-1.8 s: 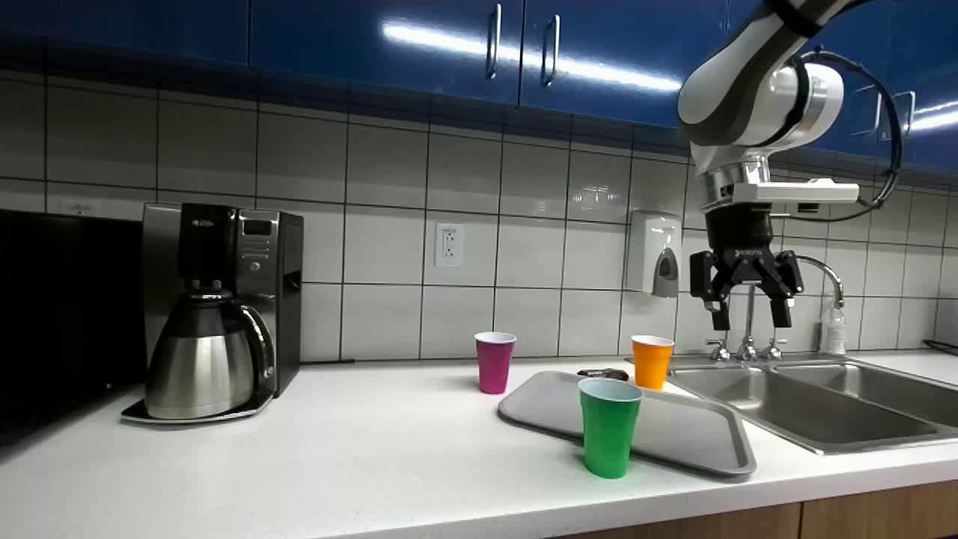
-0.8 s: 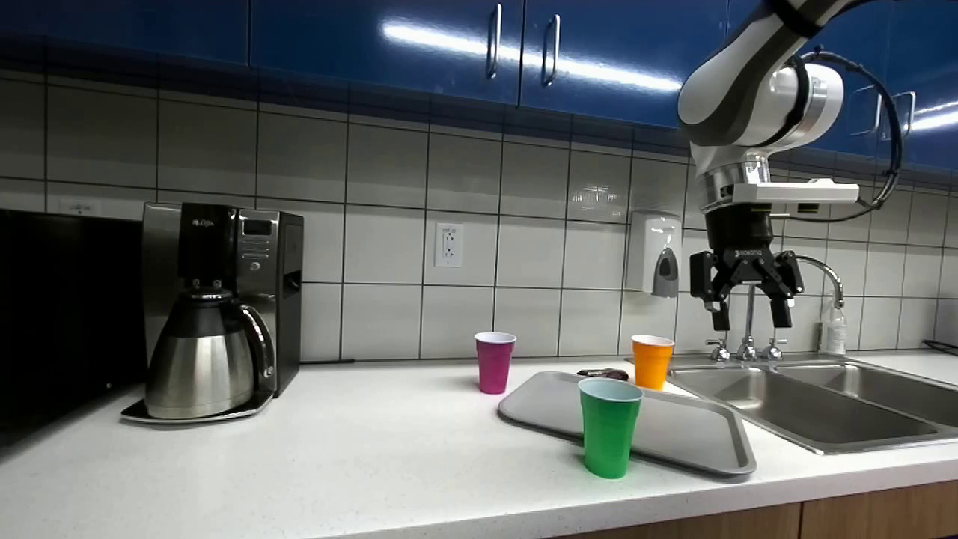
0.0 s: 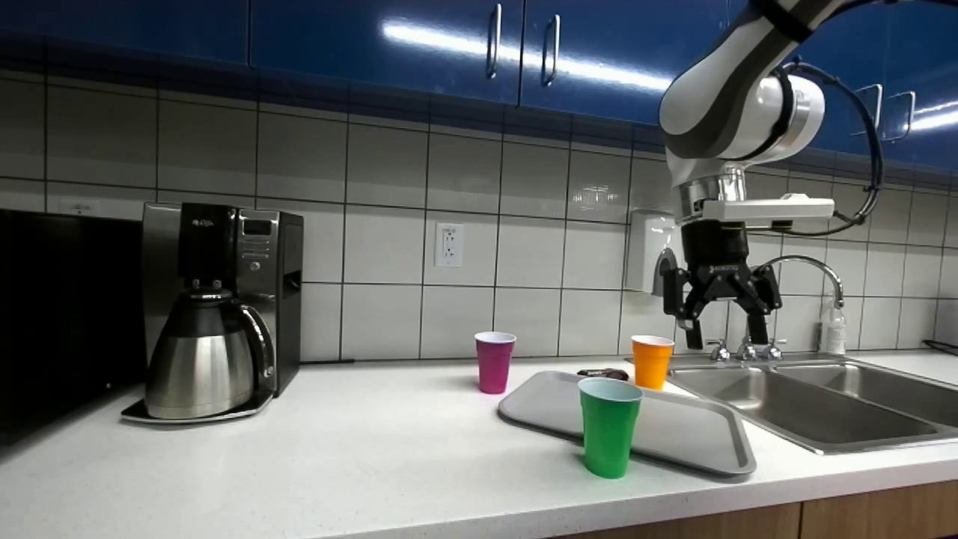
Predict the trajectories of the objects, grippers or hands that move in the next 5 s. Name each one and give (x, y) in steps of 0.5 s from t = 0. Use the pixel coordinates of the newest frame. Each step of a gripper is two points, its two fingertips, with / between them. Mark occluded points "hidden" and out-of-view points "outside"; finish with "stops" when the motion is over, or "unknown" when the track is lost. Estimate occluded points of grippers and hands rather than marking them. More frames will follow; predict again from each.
green plastic cup: (609, 427) (609, 427) (609, 427) (609, 427) (609, 427) (609, 427) (609, 427) (609, 427) (609, 428) (600, 423) (599, 410)
gripper: (756, 343)/(700, 349) (736, 359)/(671, 362) (725, 369)/(658, 369) (710, 381)/(642, 379) (691, 395)/(625, 390) (682, 406)/(617, 398) (679, 416)/(614, 407) (660, 424)/(622, 418) (640, 421)/(638, 421) (630, 415)/(628, 415) (618, 395)/(616, 395)

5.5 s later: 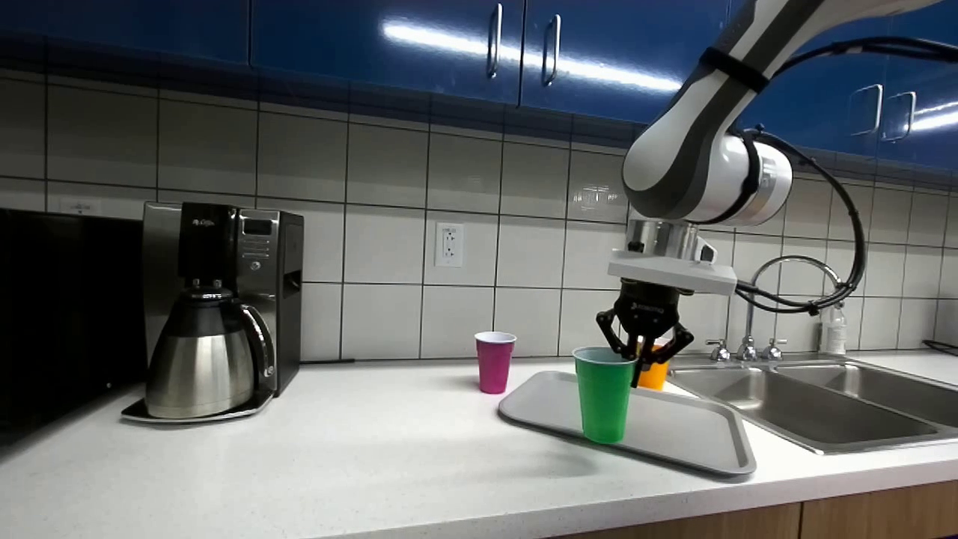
green plastic cup: (605, 394) (620, 384) (640, 378) (652, 382) (658, 389) (664, 396) (666, 398) (669, 401) stops
gripper: (632, 385)/(630, 384) (646, 374)/(644, 374) (669, 367)/(667, 367) (681, 374)/(679, 373) (686, 380)/(684, 380) (687, 386)/(685, 386) (686, 389)/(684, 389) (692, 389)/(690, 389) (692, 390)/(691, 390) (690, 394)/(689, 394) (698, 397)/(677, 396)

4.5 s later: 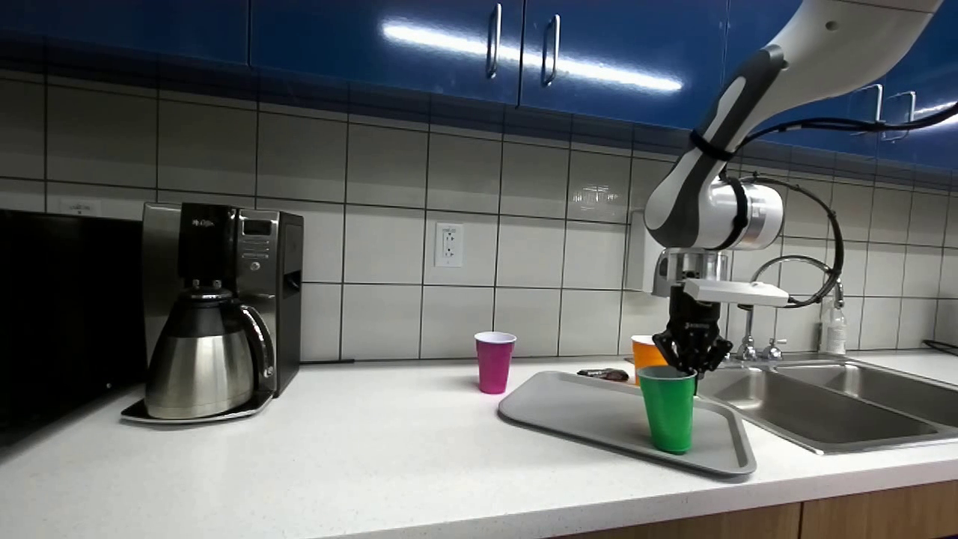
gripper: (690, 394)/(688, 394) (699, 397)/(676, 396) (709, 390)/(663, 389) (708, 383)/(662, 382) (705, 363)/(659, 361) (696, 343)/(652, 341) (689, 335)/(646, 333) (689, 334)/(648, 333) (696, 333)/(656, 331) (710, 328)/(670, 327) (715, 333)/(675, 333)

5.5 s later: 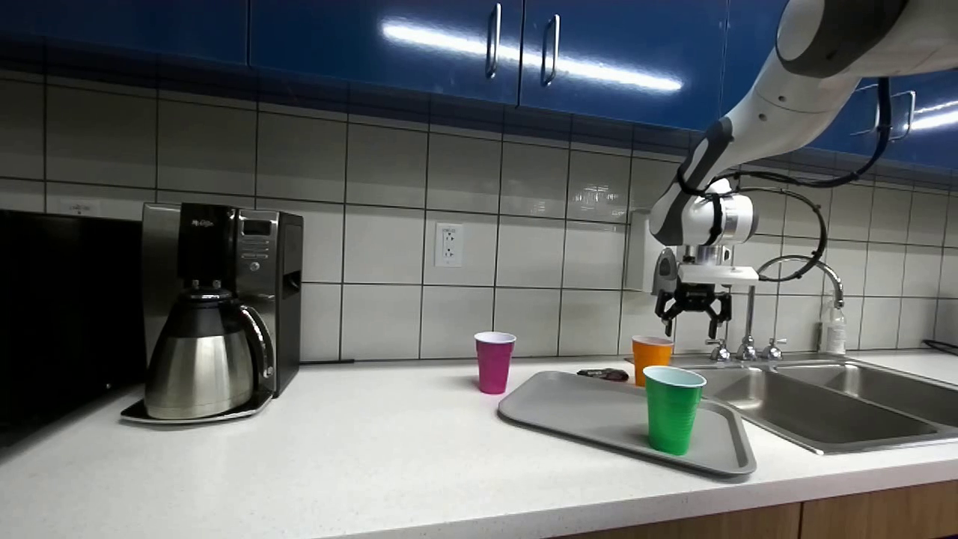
gripper: (711, 337)/(671, 336) (702, 343)/(663, 342) (693, 350)/(655, 349) (688, 354)/(652, 353) (675, 357)/(660, 357) (668, 356)/(667, 356) (670, 354)/(669, 354) (667, 336)/(665, 336) (664, 336)/(662, 336) (657, 354)/(656, 354) (657, 361)/(656, 361)

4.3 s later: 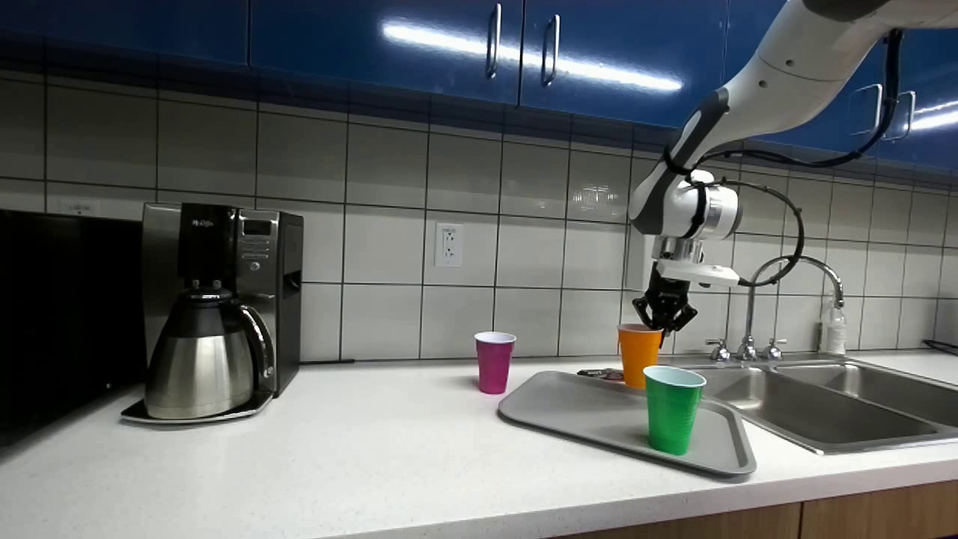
orange plastic cup: (639, 356) (640, 363) (640, 370) (642, 376) stops
gripper: (658, 347)/(657, 347) (657, 360)/(655, 360) (658, 363)/(656, 363) (659, 366)/(658, 366) (669, 368)/(650, 367) (681, 353)/(642, 350) (682, 330)/(643, 326) (681, 331)/(642, 327) (681, 331)/(642, 327) (681, 332)/(642, 328) (667, 331)/(629, 328)

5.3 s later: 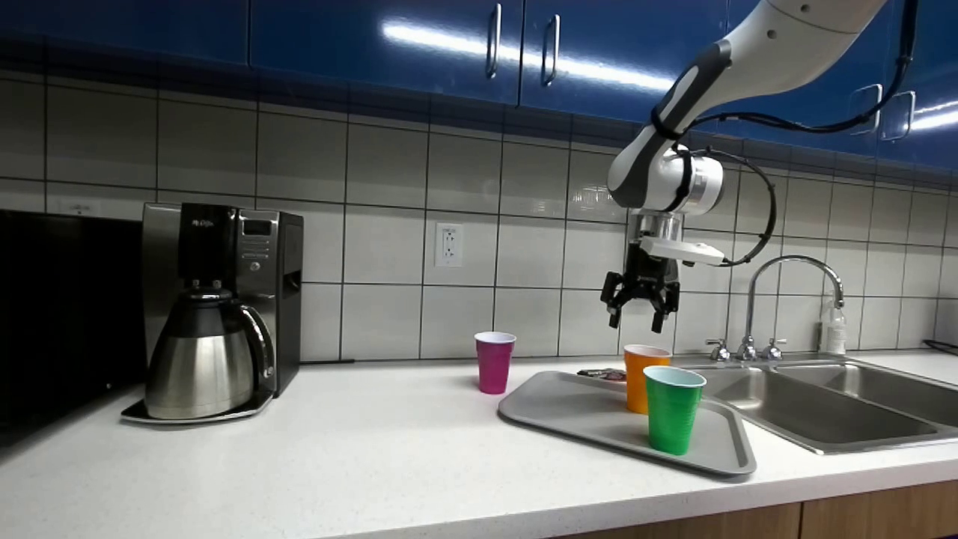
gripper: (655, 332)/(616, 328) (632, 329)/(595, 326) (613, 328)/(576, 324) (593, 329)/(557, 325) (572, 332)/(538, 329) (556, 335)/(522, 333) (544, 338)/(509, 336) (536, 342)/(501, 340) (527, 347)/(503, 346) (517, 349)/(513, 349) (515, 348)/(513, 348)

